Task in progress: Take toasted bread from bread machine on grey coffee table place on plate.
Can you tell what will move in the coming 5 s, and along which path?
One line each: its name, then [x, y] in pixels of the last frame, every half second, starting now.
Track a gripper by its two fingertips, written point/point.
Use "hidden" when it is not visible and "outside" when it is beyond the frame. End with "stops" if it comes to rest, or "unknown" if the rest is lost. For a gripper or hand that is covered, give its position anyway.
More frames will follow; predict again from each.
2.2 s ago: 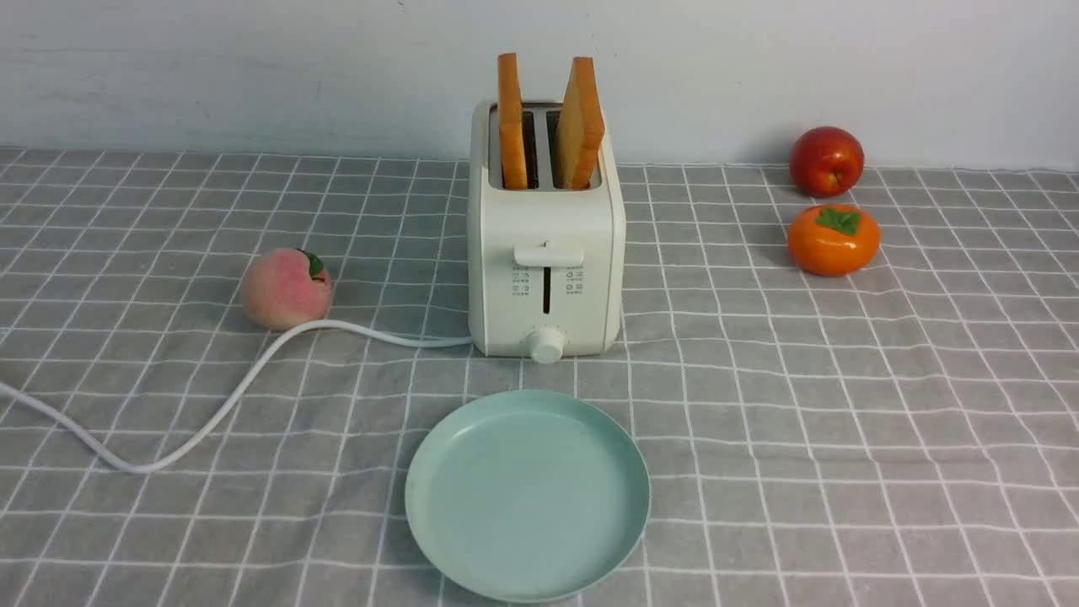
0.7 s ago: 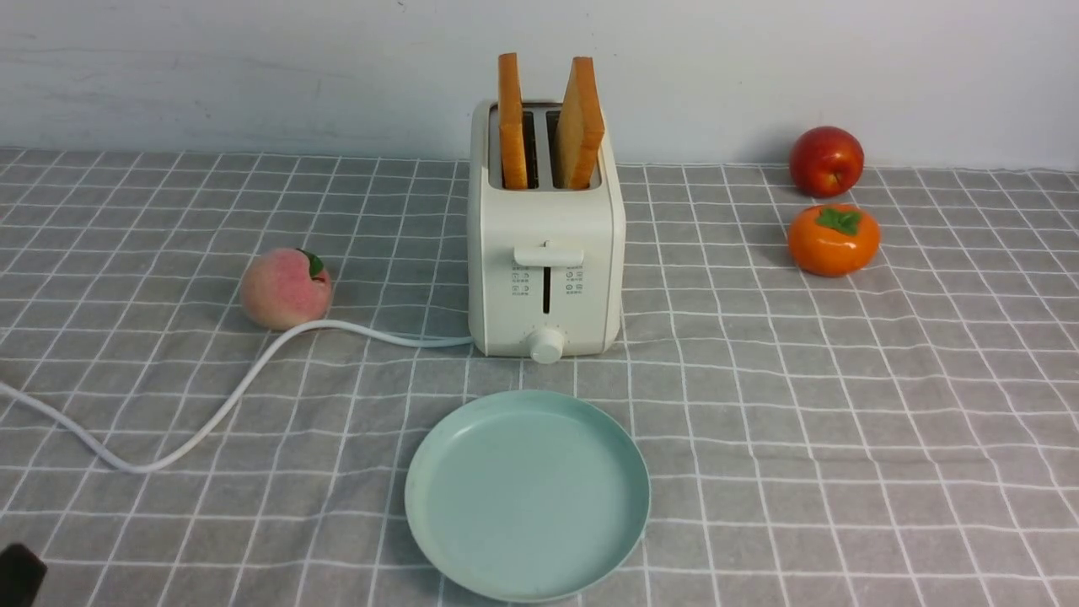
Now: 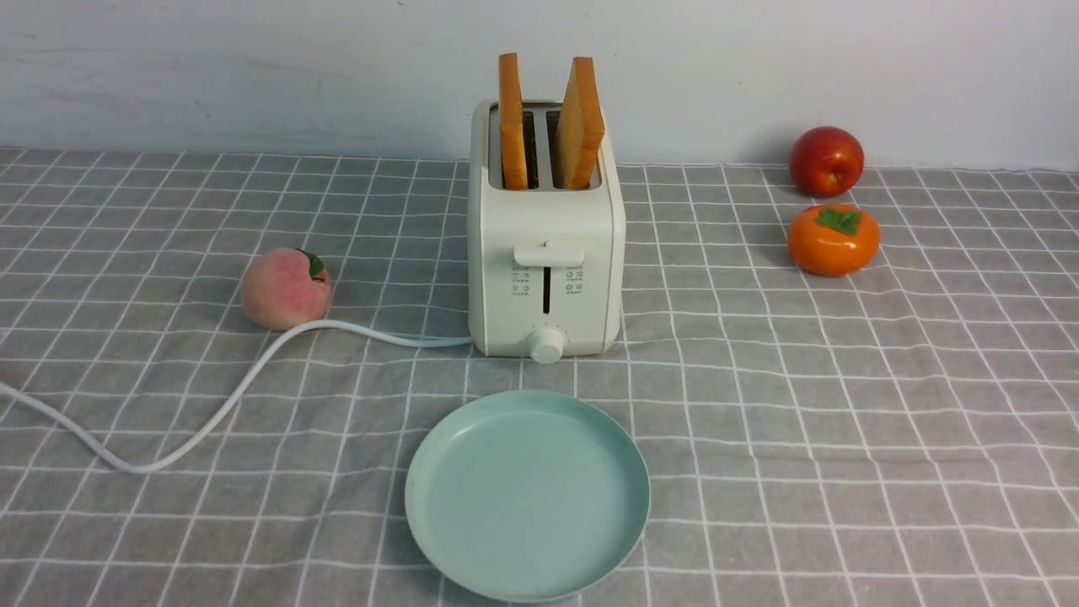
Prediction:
slice of toast: [511, 130] [511, 130] [511, 130] [509, 131] [507, 131] [518, 167] [537, 227] [568, 402] [558, 459] [539, 487] [539, 487]
robot's left gripper: outside outside [240, 214]/[240, 214] [499, 109]/[505, 110] [481, 136]/[554, 139] [508, 109]/[519, 110] [508, 85]/[522, 84] [538, 388]/[549, 386] [520, 440]/[552, 439] [345, 371]/[393, 372] [169, 369]/[169, 369]
robot's right gripper: outside outside outside outside outside outside outside outside outside outside [773, 103]/[785, 105]

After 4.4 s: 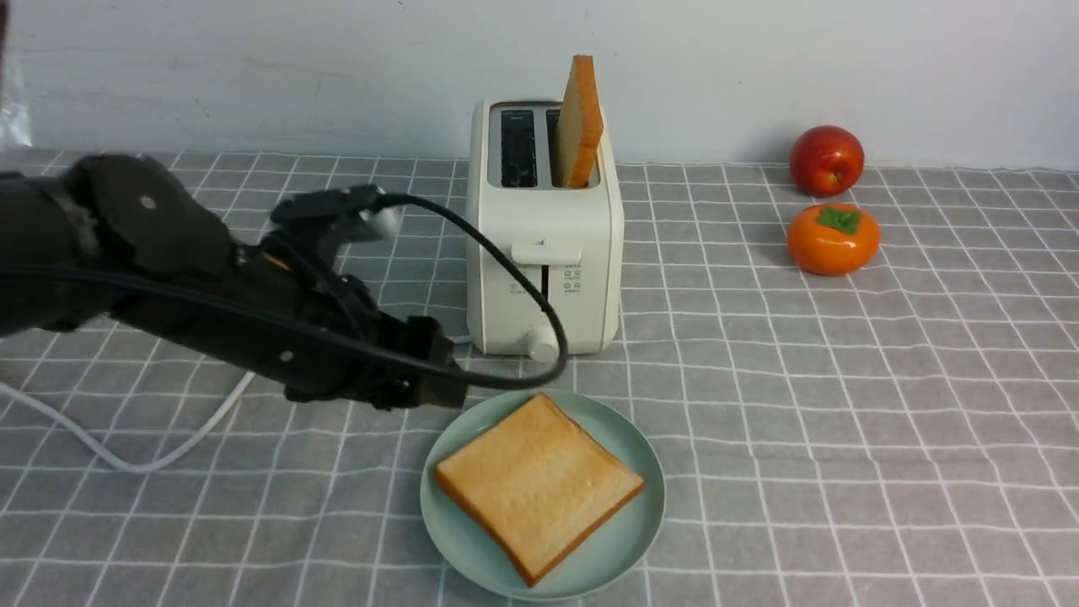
slice of toast: [580, 132] [580, 132] [580, 132] [585, 114] [640, 36] [755, 285] [548, 395] [551, 456] [556, 469] stops
robot's left gripper: [408, 396]/[473, 397] [214, 345]/[214, 345] [68, 477]/[68, 477] outside outside outside outside outside outside outside outside
robot's right gripper: outside [866, 118]/[878, 121] [598, 77]/[641, 74] [564, 116]/[605, 112] outside [759, 239]/[769, 238] [575, 351]/[584, 356] [599, 371]/[641, 377] [1006, 173]/[1007, 173] outside outside

